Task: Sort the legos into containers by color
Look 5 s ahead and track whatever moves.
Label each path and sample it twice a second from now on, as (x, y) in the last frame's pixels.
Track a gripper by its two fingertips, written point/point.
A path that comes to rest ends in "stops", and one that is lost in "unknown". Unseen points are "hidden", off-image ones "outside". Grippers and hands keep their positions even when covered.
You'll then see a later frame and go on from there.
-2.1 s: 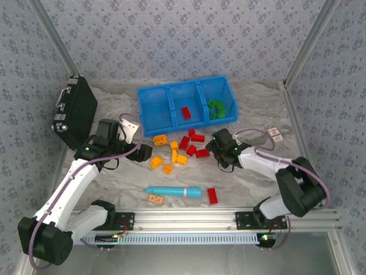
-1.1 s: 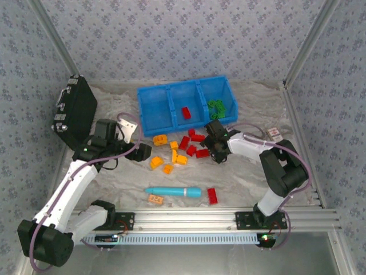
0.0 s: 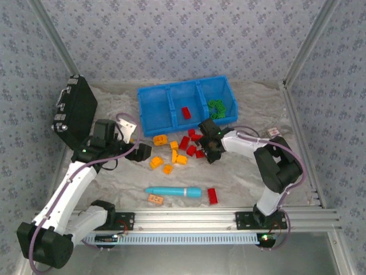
red lego brick: (202, 154) (203, 155) (201, 138) (191, 120) (184, 115) (182, 116) stops
robot's right gripper: (200, 146)/(208, 158) (203, 151)/(207, 158) (205, 147)/(209, 152) (186, 101)/(192, 103) (179, 104)/(186, 103) (184, 107)/(194, 104) (210, 154)/(224, 153) (209, 191)/(223, 187) (210, 196)/(224, 193) (212, 198)/(223, 196) (215, 192)/(221, 191)

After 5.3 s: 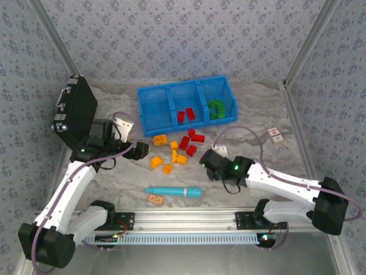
red lego brick: hidden (193, 121) (181, 108) hidden (185, 108) stops
robot's left gripper: (130, 141)/(147, 147) (130, 143)/(148, 148) (131, 147)/(149, 149) (144, 147)/(163, 147) (150, 144)/(169, 142) (153, 139)/(169, 137) (154, 140)/(167, 138) (151, 140)/(165, 137) (148, 147)/(159, 146) (144, 147)/(159, 146) (143, 145)/(159, 145)
robot's right gripper: (212, 169)/(218, 169) (190, 122)/(195, 121) (182, 110)/(187, 109) (180, 109)/(188, 108) (185, 111)/(194, 109) (192, 120)/(200, 119) (193, 121)/(201, 120) (193, 122)/(201, 121) stops

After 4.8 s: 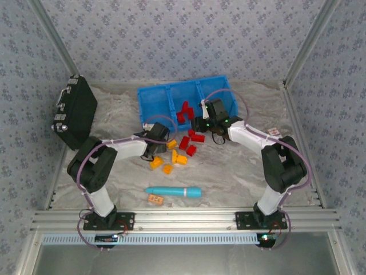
blue three-compartment bin: (188, 105) (188, 105) (188, 105) (188, 105) (188, 105) (188, 105) (187, 108) (187, 111) (186, 113) (186, 111) (185, 110)
red lego brick: (190, 113) (190, 113) (190, 113) (190, 113) (190, 113) (190, 113) (190, 116) (190, 119) stops
red lego brick: (198, 138) (198, 138) (198, 138) (198, 138) hidden hidden hidden hidden hidden (198, 146) (198, 146)
pile of green legos: hidden hidden (217, 109) (217, 109) (217, 109) (217, 109) (217, 113) (217, 118) (218, 123) (216, 122) (216, 121)
robot's left gripper: (143, 147)/(159, 145) (143, 144)/(158, 144) (142, 142)/(154, 142) (140, 142)/(152, 142) (143, 126)/(155, 126) (152, 114)/(163, 113) (151, 112)/(165, 111) (147, 106)/(164, 105) (137, 96)/(156, 95) (114, 107)/(135, 104) (107, 113)/(129, 110)
robot's right gripper: (194, 124)/(202, 123) (193, 122)/(201, 121) (192, 122)/(200, 122) (191, 122)/(200, 122) (190, 131)/(199, 130) (175, 152)/(184, 147) (168, 153)/(177, 148) (166, 147)/(174, 142) (167, 147)/(175, 142) (167, 144)/(177, 140) (171, 144)/(178, 141)

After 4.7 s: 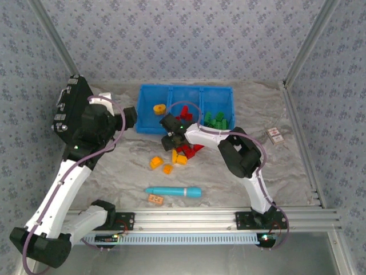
robot's left gripper: (109, 111)/(131, 108) (106, 114)/(128, 111) (98, 120)/(121, 116) (104, 133)/(125, 129) (124, 163)/(139, 156) (135, 167)/(149, 161) (150, 156)/(165, 152) (149, 157)/(165, 153) (149, 160)/(165, 157) (148, 163)/(163, 159) (151, 164)/(162, 161)
robot's right gripper: (168, 144)/(179, 140) (172, 144)/(177, 142) (156, 135)/(161, 132) (150, 117)/(156, 114) (149, 119)/(157, 115) (152, 116)/(161, 110) (188, 118)/(199, 114) (202, 118)/(214, 115) (208, 119)/(220, 116) stops

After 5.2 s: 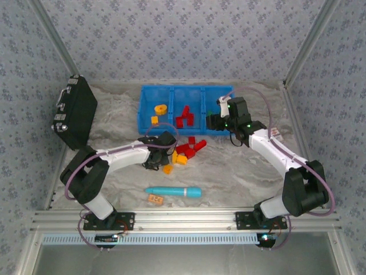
robot's left gripper: (152, 163)/(162, 160) (154, 161)/(160, 160) (153, 162)/(159, 160) (153, 140)/(159, 138) (151, 124)/(157, 123) (153, 120)/(163, 118) (140, 103)/(154, 100) (103, 130)/(123, 129) (92, 151)/(117, 152) (84, 153)/(110, 154) (84, 152)/(110, 154)
robot's right gripper: (209, 119)/(220, 117) (209, 119)/(220, 117) (208, 121)/(220, 119) (208, 123)/(219, 121) (208, 131)/(219, 128) (211, 156)/(223, 153) (184, 173)/(193, 162) (166, 176)/(166, 159) (151, 164)/(147, 149) (155, 170)/(151, 156) (159, 166)/(156, 157)

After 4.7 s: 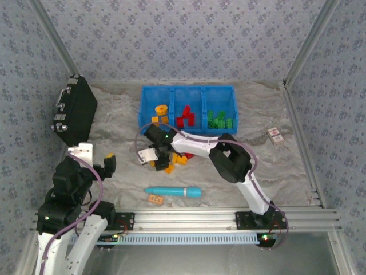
oblong orange lego: (156, 162) (156, 163) (152, 141) hidden (150, 120) (150, 120) (150, 120) (150, 120) (150, 120) (150, 120) hidden
robot's left gripper: (84, 153)/(110, 154) (84, 153)/(110, 154) (85, 152)/(111, 154) (95, 151)/(119, 155) (126, 149)/(144, 154) (148, 151)/(166, 158) (159, 159)/(176, 167) (164, 163)/(179, 170) (165, 167)/(174, 171) (161, 157)/(167, 159) (147, 117)/(153, 116)
robot's right gripper: (158, 167)/(154, 154) (158, 166)/(156, 159) (154, 147)/(153, 142) (149, 123)/(149, 117) (152, 124)/(151, 111) (177, 113)/(182, 95) (200, 141)/(213, 126) (206, 139)/(219, 127) (206, 138)/(220, 126) (197, 158)/(209, 143) (187, 169)/(194, 152)

